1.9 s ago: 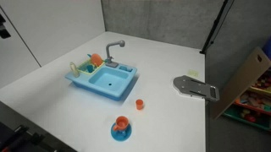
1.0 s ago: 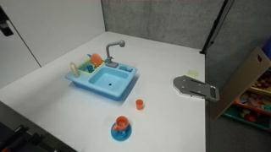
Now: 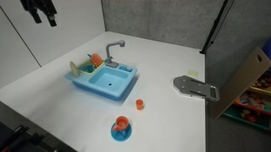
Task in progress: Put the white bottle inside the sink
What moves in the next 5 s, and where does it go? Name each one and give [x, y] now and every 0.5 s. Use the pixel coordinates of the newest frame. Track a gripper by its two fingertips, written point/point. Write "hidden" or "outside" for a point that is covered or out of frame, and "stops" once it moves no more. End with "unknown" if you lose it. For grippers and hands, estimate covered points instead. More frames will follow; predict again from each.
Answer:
gripper: [54, 27]/[40, 24] [69, 35]/[56, 32] [73, 39]/[60, 36] [73, 44]/[59, 41] [78, 52]/[63, 51] [78, 58]/[63, 58] [79, 58]/[63, 59] [79, 59]/[62, 61] [82, 58]/[66, 61] [82, 59]/[67, 63] [83, 61]/[68, 64]

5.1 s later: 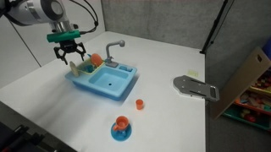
cream white bottle: [75, 70] [75, 69] [75, 70] [74, 64] [78, 59] [88, 62] [99, 65] [105, 66] [105, 65] [106, 67] [109, 74]
gripper: [83, 61]/[68, 65] [80, 65]/[73, 67] [78, 66]/[73, 67] [76, 61]/[70, 62] [81, 56]/[75, 57] [92, 58]/[87, 59] [102, 61]/[96, 62] [108, 63]/[103, 63] [108, 62]/[103, 62] [109, 64]/[104, 64] [112, 71]/[107, 71]

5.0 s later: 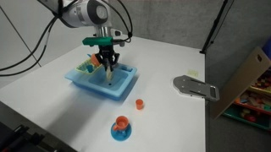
cream white bottle: [109, 74] [113, 78] [115, 78] [114, 78] [110, 75] [104, 78] [104, 81] [106, 83] stops
gripper: [112, 71]/[107, 71] [116, 75]/[111, 75] [118, 75]/[113, 75] [118, 74]/[113, 74] [113, 72]/[108, 72] [107, 75]/[102, 75] [107, 79]/[102, 79] [109, 82]/[105, 82] [110, 82]/[106, 82] [113, 81]/[103, 81] [113, 75]/[99, 75]

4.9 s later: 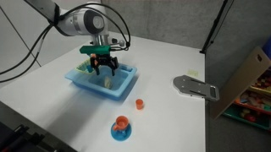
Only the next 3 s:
gripper: [113, 76]/[99, 76] [108, 69]/[93, 68] [98, 64]/[84, 61] [85, 59]/[70, 55] [71, 50]/[56, 45] [59, 43]/[43, 37] [54, 45]/[39, 39]

